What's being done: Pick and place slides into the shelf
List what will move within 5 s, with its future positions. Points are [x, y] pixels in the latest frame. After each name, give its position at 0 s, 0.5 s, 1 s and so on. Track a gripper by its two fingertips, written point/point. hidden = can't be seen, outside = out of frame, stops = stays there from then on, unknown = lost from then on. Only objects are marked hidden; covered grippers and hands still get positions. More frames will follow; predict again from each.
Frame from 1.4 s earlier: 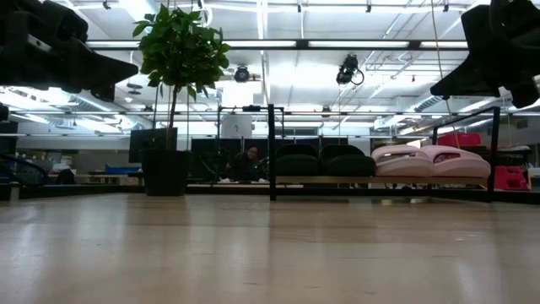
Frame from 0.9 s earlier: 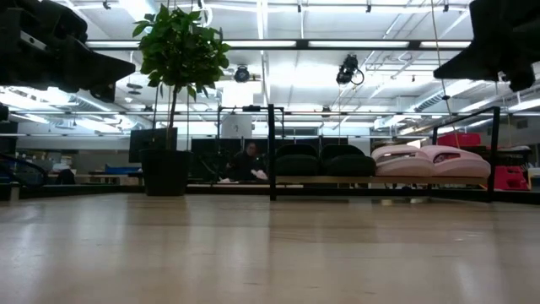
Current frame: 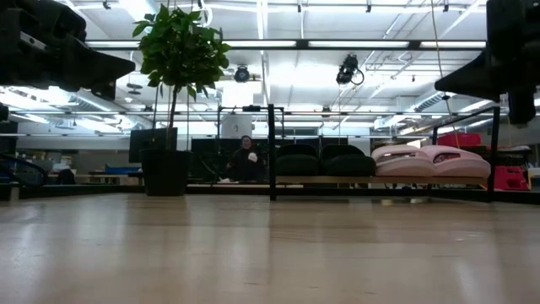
robot's right gripper: [435, 84]/[435, 84] [403, 84]/[403, 84] [362, 58]/[362, 58] [391, 67]/[391, 67] [410, 60]/[410, 60] [422, 42]/[422, 42] [426, 64]/[426, 64] [430, 81]/[430, 81] [430, 85]/[430, 85] stops

